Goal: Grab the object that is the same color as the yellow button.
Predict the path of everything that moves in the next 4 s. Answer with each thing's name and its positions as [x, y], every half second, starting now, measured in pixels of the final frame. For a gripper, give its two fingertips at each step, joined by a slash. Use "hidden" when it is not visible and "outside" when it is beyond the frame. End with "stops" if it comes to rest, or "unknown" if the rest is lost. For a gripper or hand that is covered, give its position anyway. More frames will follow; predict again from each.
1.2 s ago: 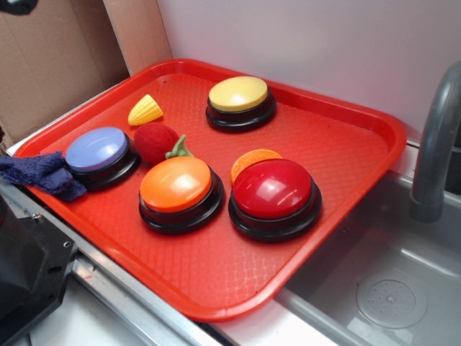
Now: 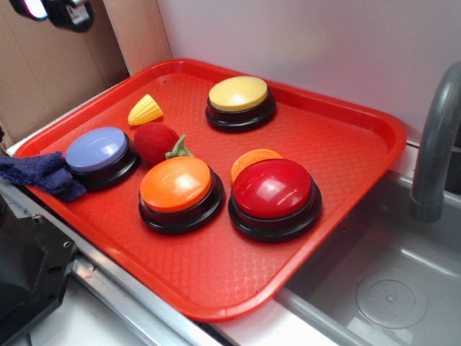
yellow toy corn: [145, 111] [145, 111] [145, 111] [145, 111] [144, 113] [139, 107] [130, 97] [132, 68] [133, 50]
robot's right gripper: [44, 19]/[77, 28] [87, 46]/[117, 57] [115, 73]/[140, 90] [128, 103]/[151, 121] [135, 112]/[157, 129] [143, 113]/[159, 124] [128, 104]/[146, 111] [127, 72]/[149, 78] [130, 52]/[154, 61]

